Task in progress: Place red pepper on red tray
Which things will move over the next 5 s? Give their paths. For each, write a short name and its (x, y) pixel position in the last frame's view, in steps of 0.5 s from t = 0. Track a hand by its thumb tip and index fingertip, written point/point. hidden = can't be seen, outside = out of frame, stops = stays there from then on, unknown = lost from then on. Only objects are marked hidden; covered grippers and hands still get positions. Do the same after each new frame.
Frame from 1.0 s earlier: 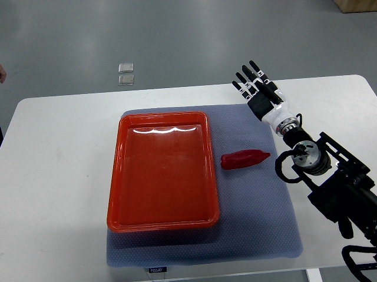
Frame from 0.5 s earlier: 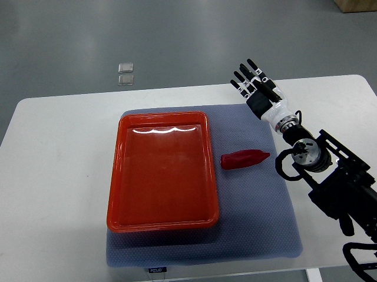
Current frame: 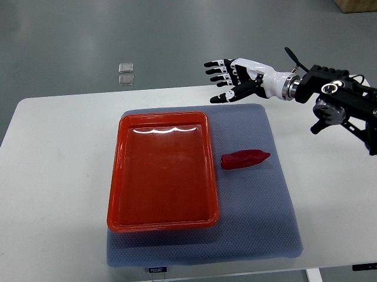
red pepper: (244, 159) (244, 159) (244, 159) (244, 160) (244, 160) (240, 128) (210, 113) (170, 135) (170, 154) (174, 159) (176, 160)
black and white robot hand: (211, 100)/(205, 65) (231, 148)/(210, 114) (237, 167)/(218, 133) (242, 172)/(225, 144) (243, 170)/(229, 153) (239, 137)/(226, 122) (211, 123)/(197, 107) (171, 145)/(158, 131) (167, 164)/(156, 150) (168, 168)/(157, 151) (167, 169)/(148, 135)

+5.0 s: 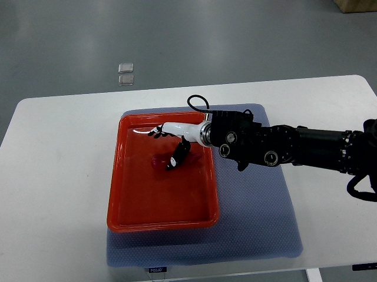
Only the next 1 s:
black and white robot hand: (167, 169)/(148, 135) (161, 109)/(160, 72) (246, 88)/(238, 64)

